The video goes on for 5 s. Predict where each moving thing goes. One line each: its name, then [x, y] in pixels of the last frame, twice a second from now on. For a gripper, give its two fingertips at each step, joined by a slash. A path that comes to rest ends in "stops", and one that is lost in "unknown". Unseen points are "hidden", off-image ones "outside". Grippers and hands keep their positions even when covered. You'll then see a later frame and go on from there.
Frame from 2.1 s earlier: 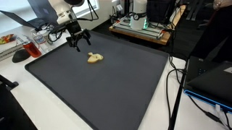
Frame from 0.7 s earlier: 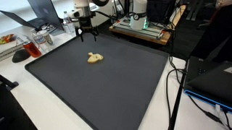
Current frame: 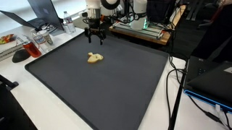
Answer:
gripper: [90, 43]/[101, 45] [99, 46]/[109, 48] [99, 46]/[109, 48] [97, 47]/[106, 52] [102, 43]/[113, 51] [104, 39]/[115, 49] [92, 42]/[102, 54] [83, 49]/[91, 60] [76, 54]/[82, 64] [68, 60]/[74, 67] [75, 62]/[83, 66]

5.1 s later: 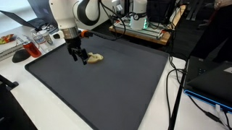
gripper: [77, 61]/[85, 64] [80, 52]/[90, 53] [83, 48]/[92, 48] [85, 49]/[94, 51] [87, 49]/[97, 52] [88, 43]/[98, 48] [91, 42]/[100, 46] [91, 41]/[101, 45] [95, 46]/[108, 49] [88, 48]/[100, 50] [83, 50]/[95, 51]

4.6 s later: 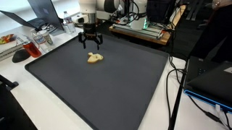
gripper: [86, 48]/[98, 50] [83, 51]/[95, 52] [85, 52]/[98, 54] [88, 54]/[99, 57] [88, 58]/[96, 61] [87, 60]/[95, 63] [89, 62]/[93, 63] [90, 62]/[91, 63] [90, 62]/[91, 63] [88, 62]/[92, 63] [84, 59]/[95, 62]

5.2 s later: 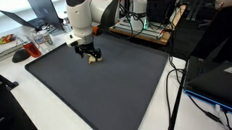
gripper: [83, 57]/[96, 60] [85, 60]/[99, 62] [85, 64]/[99, 64] [86, 67]/[100, 67] [91, 65]/[104, 64] [95, 60]/[108, 59] [98, 56]/[110, 56] [98, 48]/[110, 50] [98, 42]/[110, 46] [92, 38]/[105, 42] [87, 38]/[99, 42]

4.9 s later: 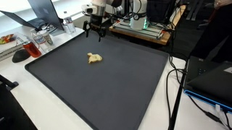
gripper: [88, 37]/[99, 41] [91, 44]/[101, 47] [86, 45]/[97, 47] [85, 45]/[96, 47] [79, 45]/[90, 45] [75, 43]/[86, 42] [73, 43]/[83, 43] [73, 46]/[83, 48] [75, 51]/[85, 55] [77, 52]/[87, 59] [83, 55]/[93, 63]

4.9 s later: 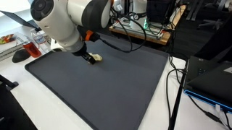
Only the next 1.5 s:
gripper: [82, 54]/[92, 62] [85, 51]/[95, 60] [85, 35]/[96, 42] [88, 19]/[100, 22]

